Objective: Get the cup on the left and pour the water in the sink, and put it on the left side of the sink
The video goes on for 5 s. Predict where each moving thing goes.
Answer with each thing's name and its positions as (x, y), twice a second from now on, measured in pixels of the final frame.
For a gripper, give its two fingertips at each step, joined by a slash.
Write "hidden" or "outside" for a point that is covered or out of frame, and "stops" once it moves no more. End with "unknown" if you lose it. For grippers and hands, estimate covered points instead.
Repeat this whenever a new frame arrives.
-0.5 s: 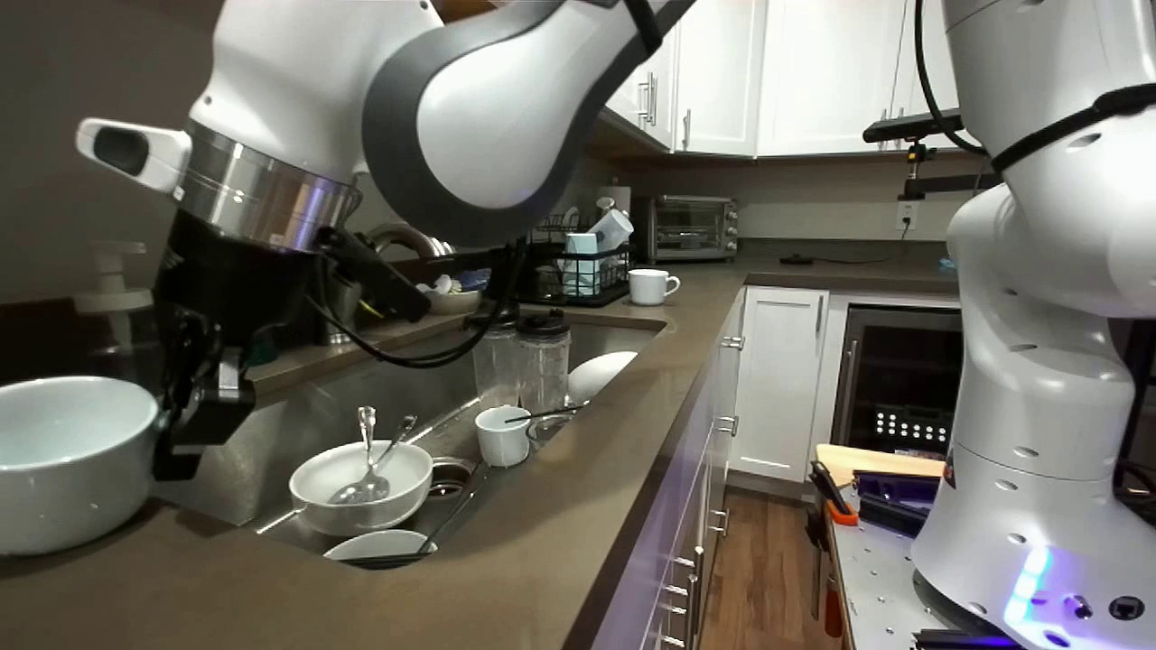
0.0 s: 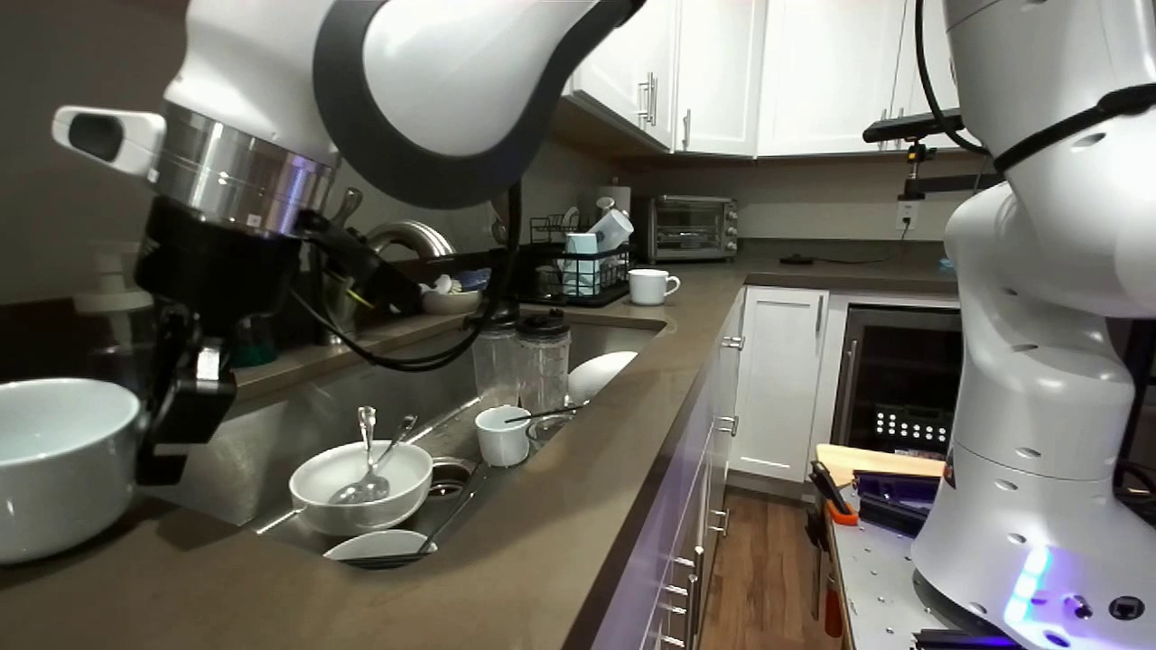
large white cup: (49, 469) (36, 484) (23, 500) (18, 506) (15, 512) (12, 517) (8, 535) (5, 556) stops
gripper: (158, 467)/(159, 480) (143, 474)/(143, 487) (123, 508)/(123, 523) (124, 508)/(124, 522) (121, 512)/(121, 526) (117, 518)/(116, 533) (111, 524)/(110, 540) (93, 567)/(92, 584) (115, 554)/(114, 575) (103, 523)/(93, 590) (143, 479)/(121, 571)

